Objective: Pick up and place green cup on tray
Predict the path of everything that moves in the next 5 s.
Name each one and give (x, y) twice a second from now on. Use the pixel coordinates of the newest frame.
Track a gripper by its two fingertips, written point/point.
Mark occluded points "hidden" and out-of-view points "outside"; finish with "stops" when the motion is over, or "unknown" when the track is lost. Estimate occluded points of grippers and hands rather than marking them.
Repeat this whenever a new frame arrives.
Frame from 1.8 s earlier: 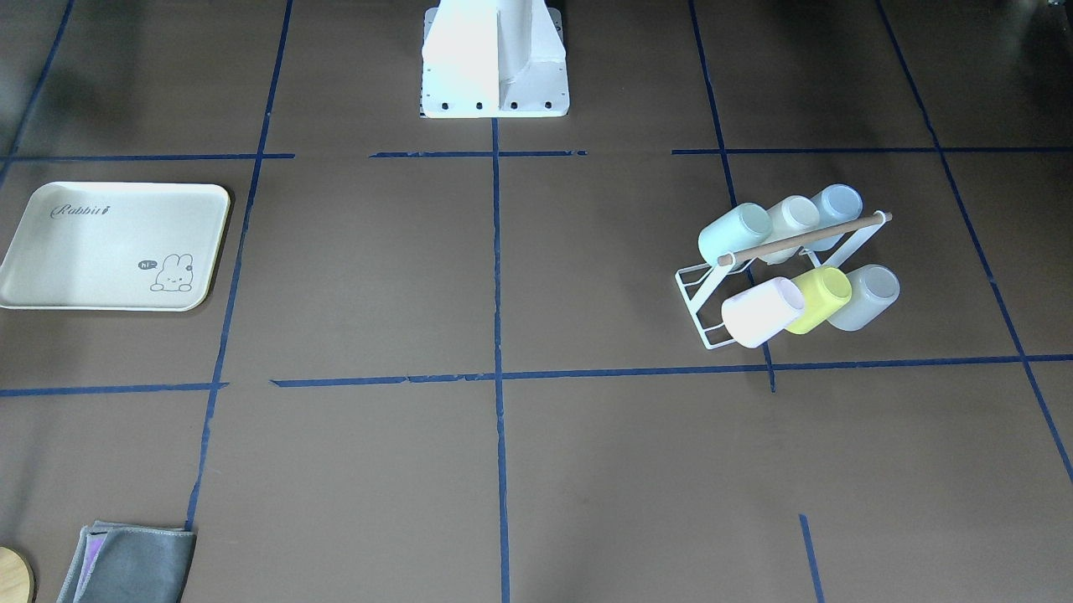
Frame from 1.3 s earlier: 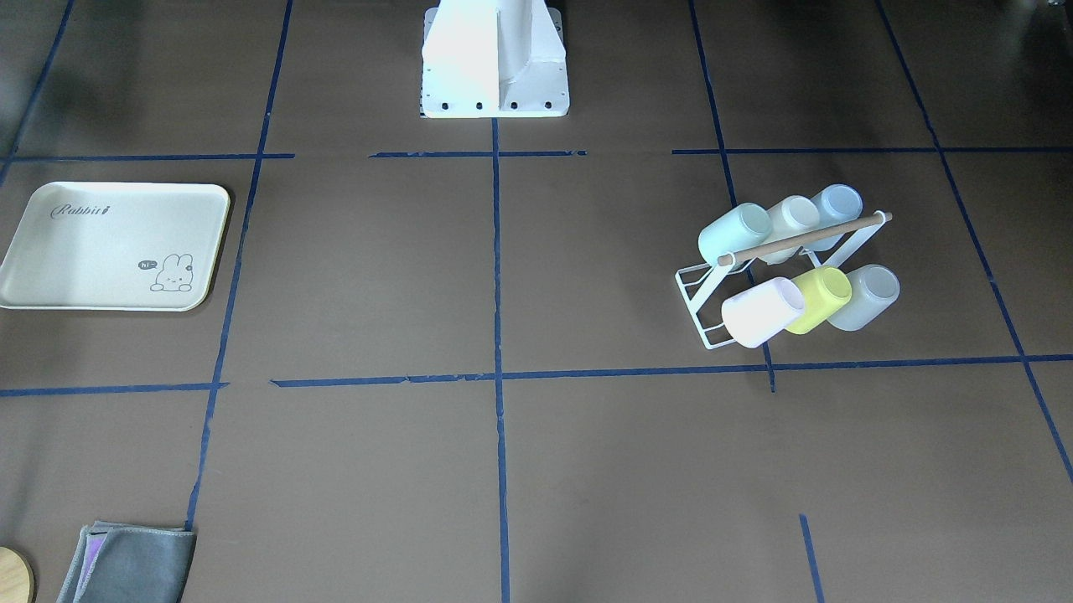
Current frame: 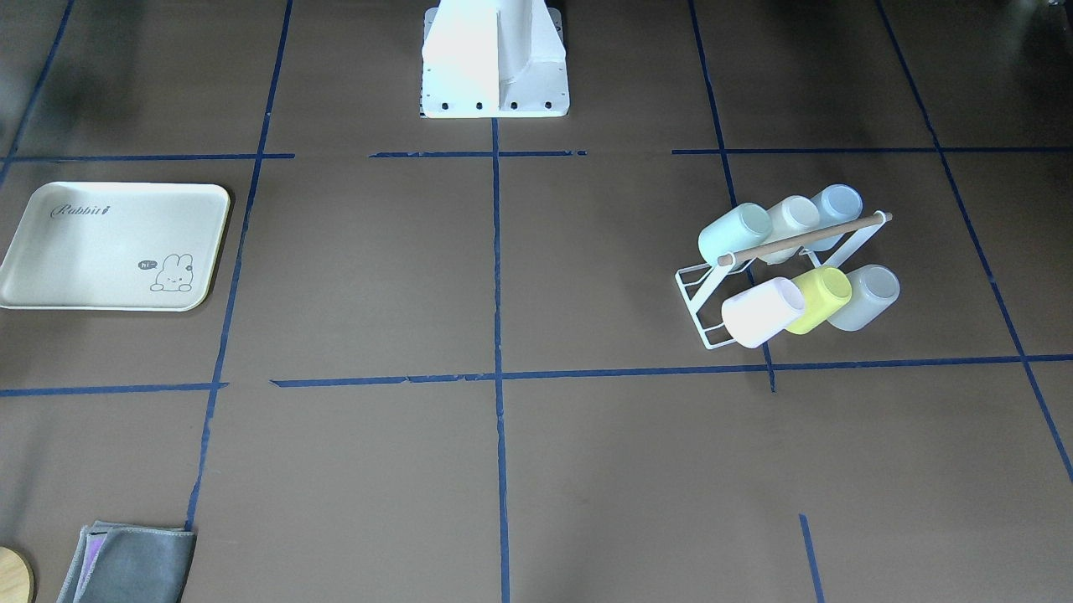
white rabbit tray: (114, 245) (114, 245) (114, 245) (114, 245) (114, 245) (115, 245) (120, 244) (132, 243) (215, 246) (302, 250) (409, 255)
robot's right gripper: outside outside (26, 240)/outside (47, 243)/(2, 246) (45, 243)/(5, 245) (38, 244)/(16, 245) (26, 241)/(23, 241) (34, 241)/(32, 241) (79, 252)/(76, 253) (199, 265)/(197, 266) (315, 266)/(313, 266)

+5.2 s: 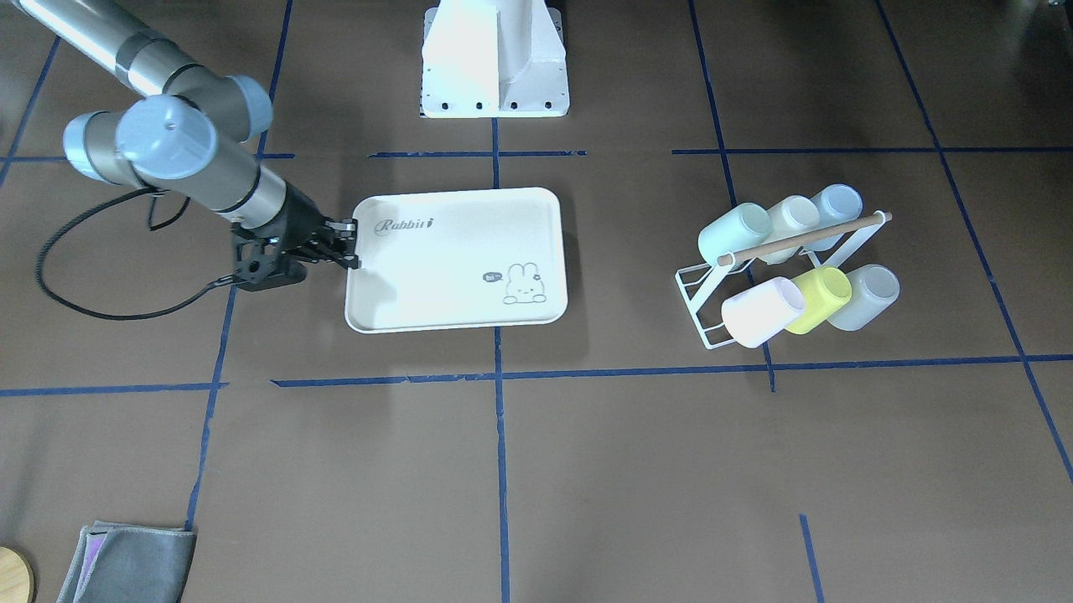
white rabbit tray: (456, 258) (489, 256) stops
robot's left gripper: outside outside outside outside outside outside/(1035, 191) (1002, 225)/(935, 187) (909, 239)/(841, 195) (813, 233)/(755, 192) (748, 219)/(712, 185) (715, 205)/(719, 180)
robot's right gripper: (355, 263)/(353, 263) (395, 255)/(392, 255) (397, 248)/(394, 248) (399, 246)/(391, 247) (393, 239)/(347, 244) (285, 241)/(225, 244) (181, 237)/(117, 244) (138, 237)/(72, 243) (126, 238)/(59, 243) (103, 240)/(35, 245) (54, 238)/outside

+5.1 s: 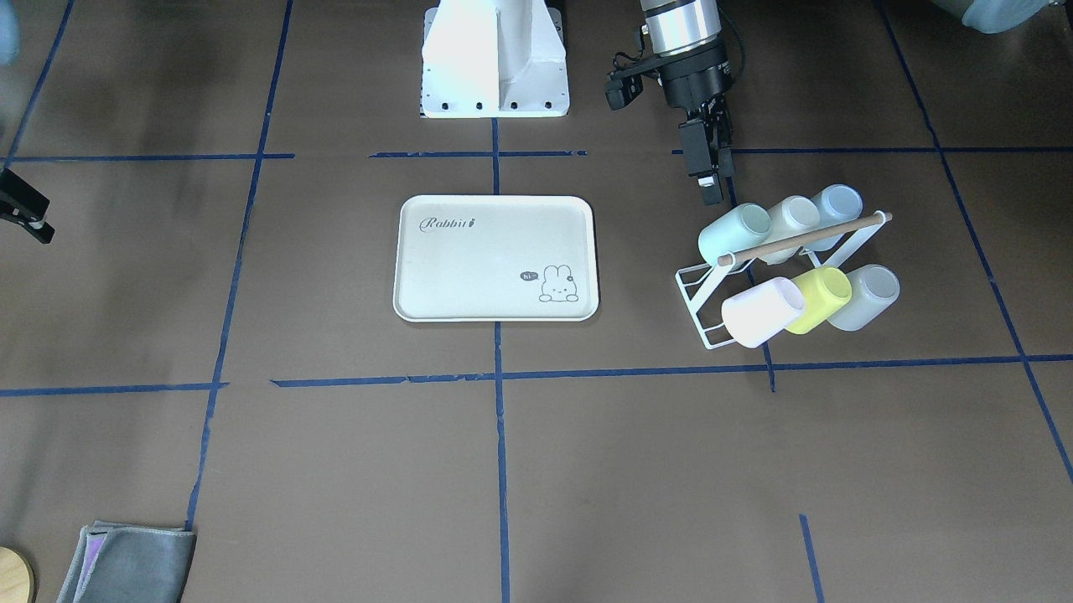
robot's left gripper: (714, 204)/(724, 180) (703, 197)/(737, 173) (695, 212)/(732, 189) (696, 227)/(736, 201) (695, 231)/(734, 207) (698, 241)/(736, 215) (697, 249)/(737, 224) (705, 257)/(743, 232) (707, 260)/(745, 235) stops
robot's right gripper: (49, 238)/outside (24, 234)/outside (10, 236)/outside stops

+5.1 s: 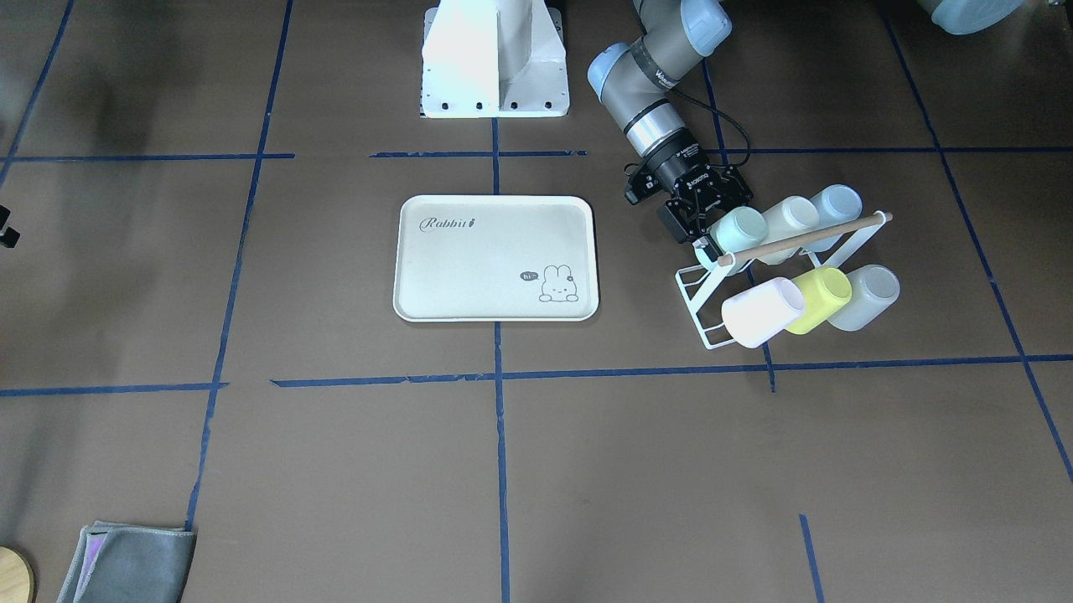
mint green cup: (733, 235) (737, 229) (744, 203) (750, 175) (696, 164) (635, 155) (583, 160) (548, 191) (525, 214) (508, 234) (497, 246)
robot's left gripper: (715, 261)/(749, 238) (723, 255)/(750, 237) (749, 230)/(776, 214) (745, 195)/(770, 184) (688, 165)/(696, 163) (628, 152)/(614, 153) (592, 174)/(560, 170) (560, 214)/(521, 202) (541, 229)/(501, 214) (522, 252)/(481, 235) (511, 264)/(472, 248)
robot's right gripper: (16, 242)/outside (16, 242)/outside (16, 243)/outside (17, 245)/outside (18, 246)/outside (16, 246)/outside (16, 246)/outside (16, 246)/outside (14, 246)/outside outside outside

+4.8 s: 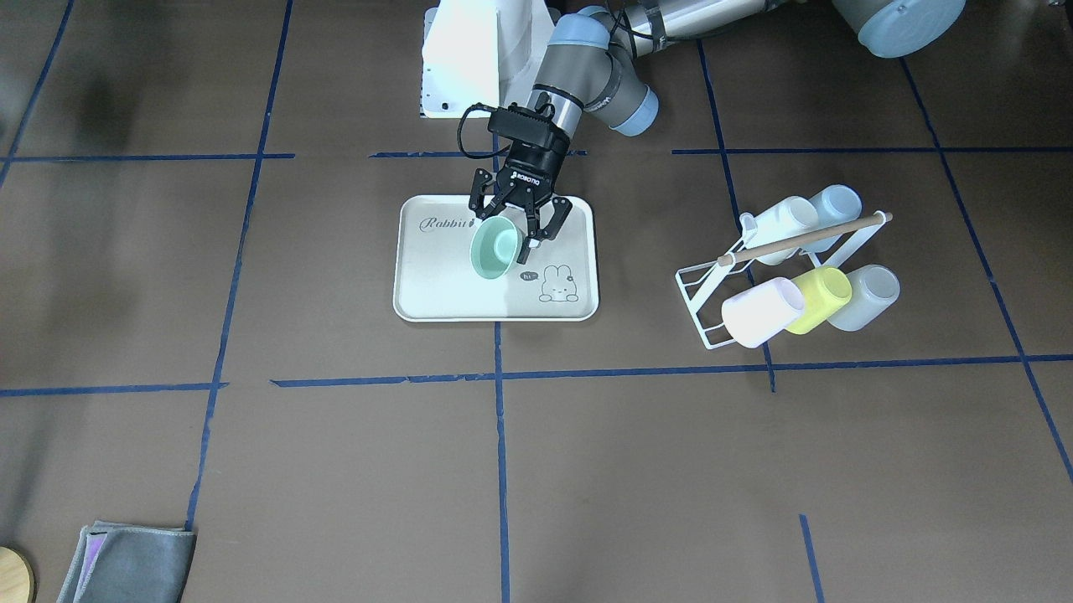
robot's left gripper: (512, 263)/(474, 248) (511, 260)/(466, 242) (510, 261)/(468, 242) (508, 259)/(467, 241) (508, 256)/(464, 236) (509, 242)/(458, 217) (501, 203)/(446, 174) (537, 221)/(472, 196) (602, 273)/(529, 255) (706, 323)/(627, 306) (882, 344)/(803, 332)

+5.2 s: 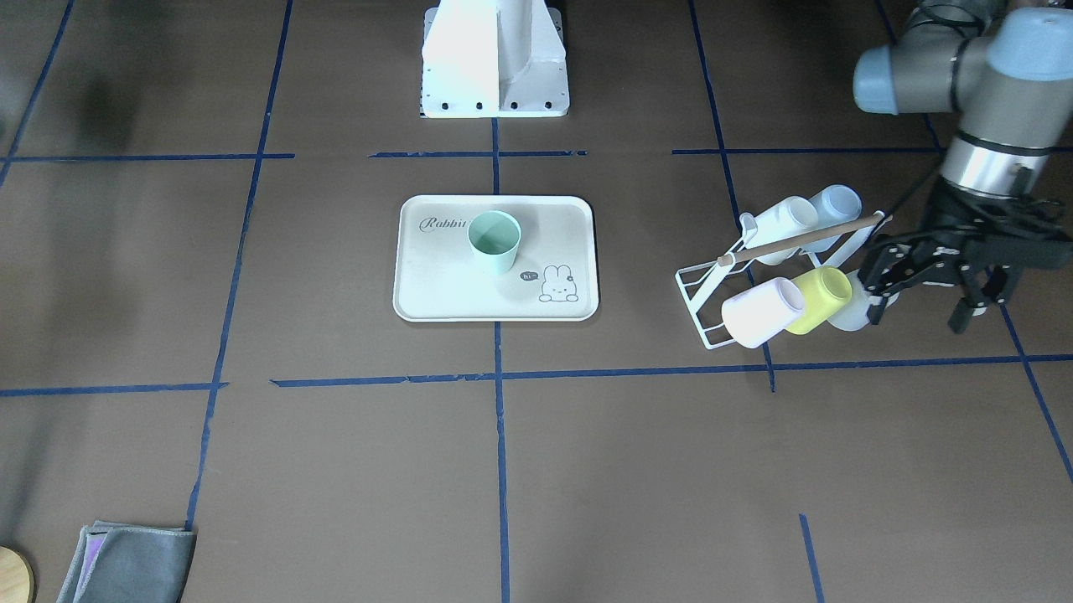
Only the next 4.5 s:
robot's left gripper: (945, 333)/(870, 324) (1044, 282)/(979, 280) outside/(1067, 237) outside/(1064, 211) outside/(1060, 204) outside/(1058, 202) outside/(1063, 206) outside stops

